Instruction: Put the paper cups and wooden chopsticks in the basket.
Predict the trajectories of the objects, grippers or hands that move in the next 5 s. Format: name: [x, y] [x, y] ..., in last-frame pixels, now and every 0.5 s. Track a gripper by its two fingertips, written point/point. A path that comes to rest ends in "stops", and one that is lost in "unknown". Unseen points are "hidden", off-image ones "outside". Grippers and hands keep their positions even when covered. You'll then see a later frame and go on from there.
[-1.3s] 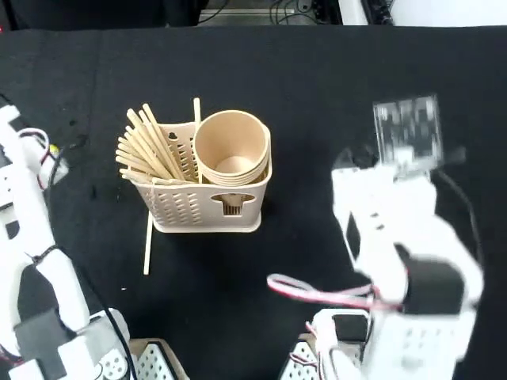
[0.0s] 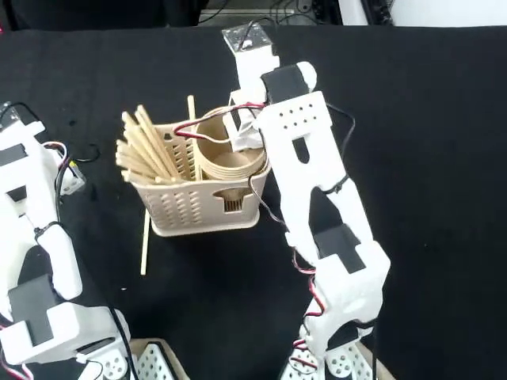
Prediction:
beige plastic basket: [201, 177] [219, 172] [236, 166] [250, 161] stops
stack of paper cups: [230, 147] [249, 142] [268, 137] [283, 133] stops
bundle of wooden chopsticks: [155, 158] [173, 152] [191, 147] [205, 142] stops
wooden chopstick: [148, 208] [150, 208] [151, 208] [152, 208] [152, 208] [149, 207] [122, 193] [72, 119] [98, 77] [179, 81] [197, 104]
left gripper: [54, 182]/[77, 177] [80, 182]/[104, 178] [106, 182]/[131, 180] [128, 184]/[153, 183] [135, 195]/[158, 194] [141, 197]/[153, 197] [118, 184]/[124, 183] [64, 111]/[74, 108] [91, 74]/[103, 69] [176, 80]/[188, 77] [193, 105]/[205, 102]
right gripper: [255, 154]/[271, 149] [278, 137]/[296, 132] [300, 121]/[322, 116] [321, 108]/[345, 103] [325, 103]/[351, 98] [330, 101]/[354, 96] [377, 123]/[400, 122] [396, 164]/[415, 166] [370, 198]/[385, 200] [336, 225]/[349, 224] [334, 226]/[346, 226]

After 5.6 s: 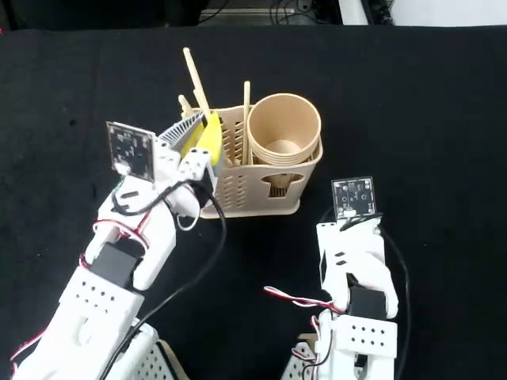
wooden chopstick: [206, 111] [203, 144] [198, 145] stops
left gripper: [204, 112]/[215, 111] [191, 112]/[217, 116] [100, 146]/[129, 142] [98, 203]/[115, 201] [97, 238]/[107, 237] stops
right gripper: [334, 226]/[346, 226] [334, 228]/[345, 227] [321, 233]/[332, 231] [319, 240]/[330, 238] [318, 244]/[329, 241] stops

